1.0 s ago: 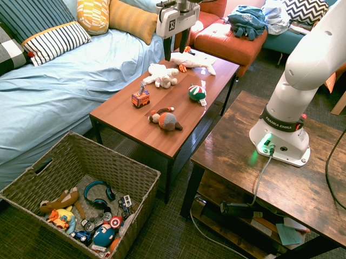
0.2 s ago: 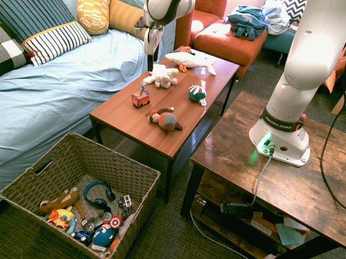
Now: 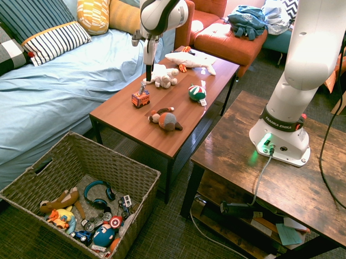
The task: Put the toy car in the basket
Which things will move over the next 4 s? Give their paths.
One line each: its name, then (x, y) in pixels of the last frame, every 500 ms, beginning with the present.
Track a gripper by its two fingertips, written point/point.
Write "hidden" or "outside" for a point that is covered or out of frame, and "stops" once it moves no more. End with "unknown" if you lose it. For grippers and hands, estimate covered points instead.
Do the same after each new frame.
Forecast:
orange toy truck: (141, 98) (141, 98) (141, 98) (141, 98) (141, 97) (132, 93) (121, 124) (124, 151) (122, 158)
robot gripper: (148, 81)/(151, 70) (147, 92)/(146, 82) (147, 98)/(142, 88) (146, 100)/(141, 91) (144, 98)/(141, 92) (136, 95)/(132, 89) (126, 125)/(120, 119) (130, 152)/(123, 145) (128, 158)/(120, 152)

